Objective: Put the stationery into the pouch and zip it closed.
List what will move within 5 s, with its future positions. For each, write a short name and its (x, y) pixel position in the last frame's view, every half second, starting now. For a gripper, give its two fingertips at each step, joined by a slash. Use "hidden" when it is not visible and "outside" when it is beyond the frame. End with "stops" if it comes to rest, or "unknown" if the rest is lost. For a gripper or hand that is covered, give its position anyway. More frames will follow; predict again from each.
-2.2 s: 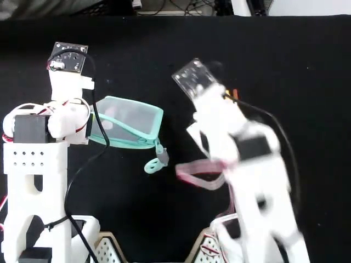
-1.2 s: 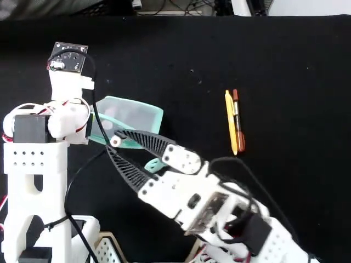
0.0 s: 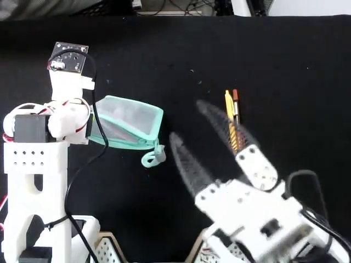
yellow pen: (231, 122) (231, 122) (231, 122) (231, 122) (230, 122) (226, 123) (219, 124) (212, 125) (213, 162) (215, 170) (217, 167)
right gripper: (172, 133)/(197, 102) (201, 117)/(222, 100) (224, 104)/(240, 100) (224, 105)/(235, 101) (223, 107)/(232, 104) (218, 108)/(225, 105) (208, 108)/(216, 105) (199, 108)/(207, 104) (200, 146)/(208, 142) (202, 152)/(209, 148) (202, 147)/(210, 143)

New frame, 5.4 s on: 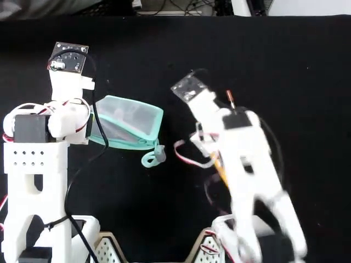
yellow pen: (218, 165) (175, 153) (132, 140) (131, 139) (130, 122) (129, 118) stops
red-capped pen: (239, 121) (239, 121) (239, 121) (239, 121) (239, 121) hidden hidden (239, 121) hidden (250, 94) (242, 126)
right gripper: (203, 144)/(211, 140) (163, 144)/(171, 135) (123, 143)/(131, 130) (125, 148)/(130, 135) (156, 140)/(175, 116) (196, 123)/(222, 107) (223, 109)/(247, 103) (228, 107)/(241, 104) (233, 99)/(239, 97) (241, 78)/(248, 76) (230, 107)/(237, 104)

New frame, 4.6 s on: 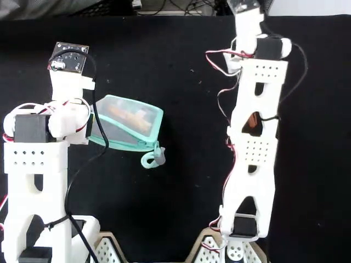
red-capped pen: (250, 94) (240, 134) (230, 168) (224, 173) (221, 166) (200, 143) (175, 137) (146, 143) (123, 142) (125, 127) (126, 122)
right gripper: (242, 74)/(250, 72) (227, 115)/(233, 112) (213, 151)/(220, 147) (212, 162)/(218, 157) (208, 155)/(214, 149) (184, 135)/(192, 126) (160, 133)/(168, 124) (136, 145)/(141, 134) (119, 155)/(126, 138) (136, 168)/(147, 141) (145, 167)/(158, 139)

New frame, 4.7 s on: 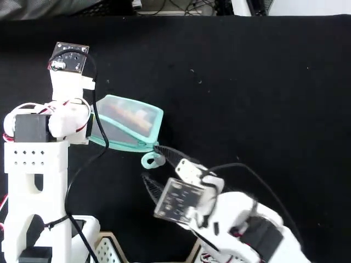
teal mesh zipper pouch: (126, 123) (126, 123) (122, 122) (120, 122) (119, 121) (118, 119) (117, 117) (108, 102) (108, 106) (106, 121) (108, 115)
red-capped pen: (126, 123) (126, 121) (122, 119) (121, 119) (119, 119) (116, 118) (112, 117) (108, 95) hidden hidden hidden
left gripper: (91, 112)/(93, 118) (91, 112)/(93, 118) (86, 112)/(89, 117) (84, 111)/(87, 117) (84, 110)/(86, 115) (82, 107)/(85, 112) (80, 105)/(84, 109) (58, 80)/(81, 80) (55, 99)/(78, 99) (62, 102)/(86, 101) (44, 114)/(81, 117)
right gripper: (143, 174)/(154, 147) (147, 163)/(162, 134) (149, 155)/(164, 129) (148, 149)/(156, 135) (148, 143)/(153, 133) (149, 137)/(154, 125) (150, 130)/(155, 117) (133, 104)/(138, 90) (116, 93)/(121, 78) (96, 116)/(98, 104) (103, 99)/(106, 86)

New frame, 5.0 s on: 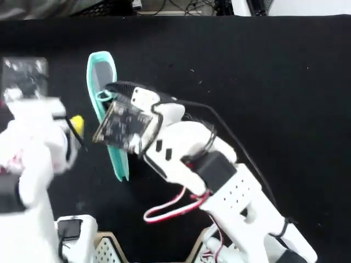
teal mesh zipper pouch: (108, 115) (108, 114) (108, 112) (109, 111) (109, 111) (110, 111) (110, 112) (107, 113) (104, 113) (100, 113) (95, 111)
left gripper: (44, 114)/(81, 117) (55, 114)/(93, 120) (67, 114)/(106, 124) (78, 114)/(118, 127) (69, 114)/(110, 125) (60, 114)/(103, 123) (68, 124)/(111, 132) (80, 116)/(120, 132) (78, 113)/(112, 125) (74, 112)/(101, 117) (75, 111)/(89, 111)
right gripper: (103, 99)/(106, 86) (105, 96)/(108, 84) (107, 94)/(110, 82) (109, 91)/(112, 80) (109, 93)/(112, 81) (109, 94)/(113, 82) (109, 94)/(113, 83) (105, 97)/(108, 85) (102, 101)/(105, 89) (100, 104)/(102, 93) (98, 106)/(100, 95)

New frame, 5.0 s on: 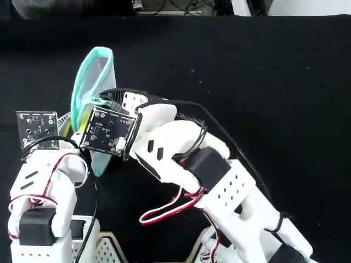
right gripper: (98, 106)/(100, 95) (98, 103)/(101, 92) (95, 102)/(99, 89) (90, 102)/(97, 84) (85, 103)/(94, 80) (84, 101)/(90, 86) (84, 99)/(93, 81) (87, 94)/(98, 71) (87, 91)/(98, 69) (84, 98)/(95, 75) (79, 101)/(89, 78)

